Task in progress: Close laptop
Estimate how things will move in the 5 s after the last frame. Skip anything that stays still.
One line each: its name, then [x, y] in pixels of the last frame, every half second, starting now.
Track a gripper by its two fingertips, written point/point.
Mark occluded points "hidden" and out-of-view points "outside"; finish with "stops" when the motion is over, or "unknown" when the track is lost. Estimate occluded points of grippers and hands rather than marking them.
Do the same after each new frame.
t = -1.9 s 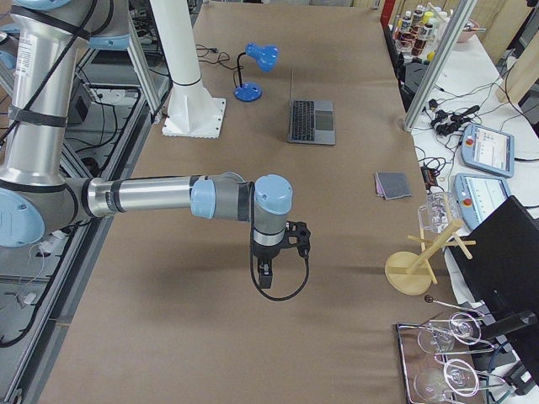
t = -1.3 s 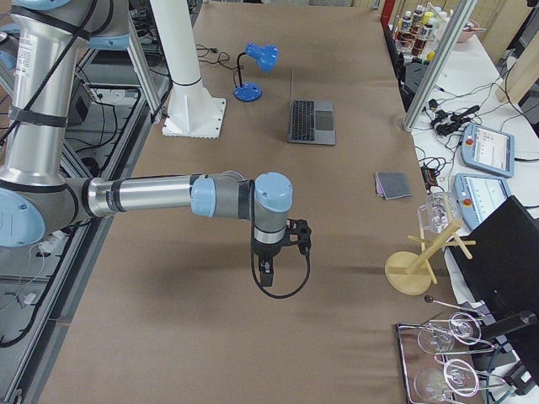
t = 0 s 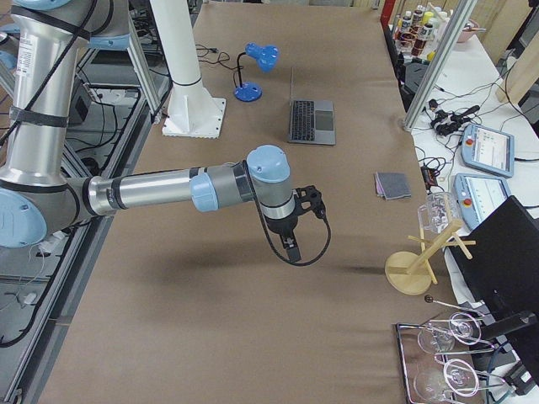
robot's left gripper: outside outside outside outside/[316, 2] [319, 13]/[319, 13] [309, 28]/[309, 28] [300, 39]/[300, 39] [292, 49]/[292, 49] [287, 57]/[287, 57] [283, 61]/[283, 61] [282, 66]/[282, 66]
robot's right gripper: [284, 234]/[294, 260] [282, 231]/[292, 257] [286, 212]/[293, 239] [290, 186]/[293, 206] [286, 171]/[286, 173] [281, 156]/[281, 156] [271, 137]/[271, 137] [261, 119]/[261, 119] [255, 111]/[255, 111] [257, 108]/[257, 108] [271, 107]/[271, 107]

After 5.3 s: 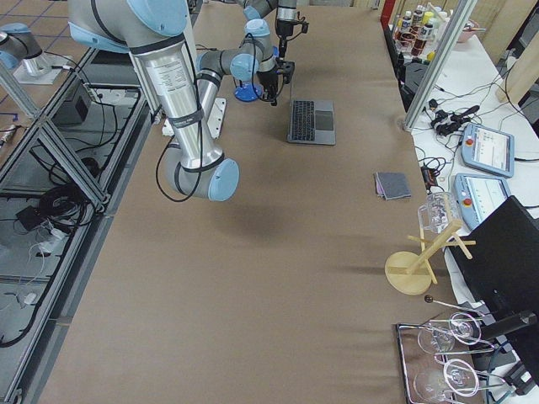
robot's left gripper: [281, 67]/[281, 67] [283, 70]/[283, 70] [287, 74]/[287, 74] [300, 75]/[300, 75] [314, 78]/[314, 78] [324, 84]/[324, 84] [331, 90]/[331, 90] [331, 101]/[331, 101] [332, 99]/[332, 99] [331, 80]/[331, 80] [321, 45]/[320, 45]
robot's right gripper: [275, 105]/[275, 105] [283, 105]/[283, 105] [294, 107]/[294, 107] [301, 109]/[301, 109] [310, 112]/[310, 112] [322, 116]/[322, 116] [331, 123]/[331, 123] [332, 128]/[332, 128] [335, 127]/[335, 127] [335, 127]/[335, 127] [321, 137]/[321, 138]

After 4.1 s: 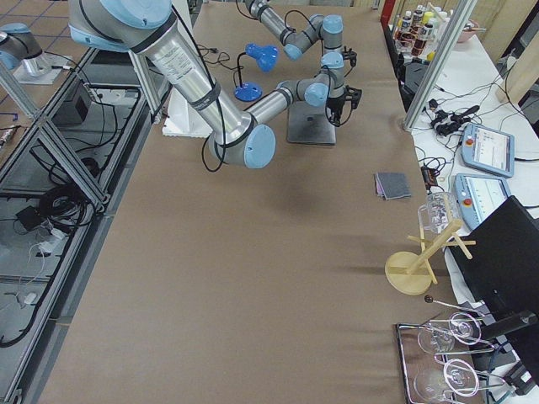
robot's left gripper: [333, 95]/[333, 95] [328, 71]/[328, 71] [320, 36]/[319, 37] [321, 3]/[315, 12] outside outside outside stops
robot's right gripper: [337, 126]/[337, 126] [331, 128]/[331, 128] [319, 144]/[318, 148] [303, 181]/[303, 200] [272, 230]/[274, 255] [250, 253]/[248, 281] [245, 256]/[243, 285] [247, 253]/[245, 282] stops

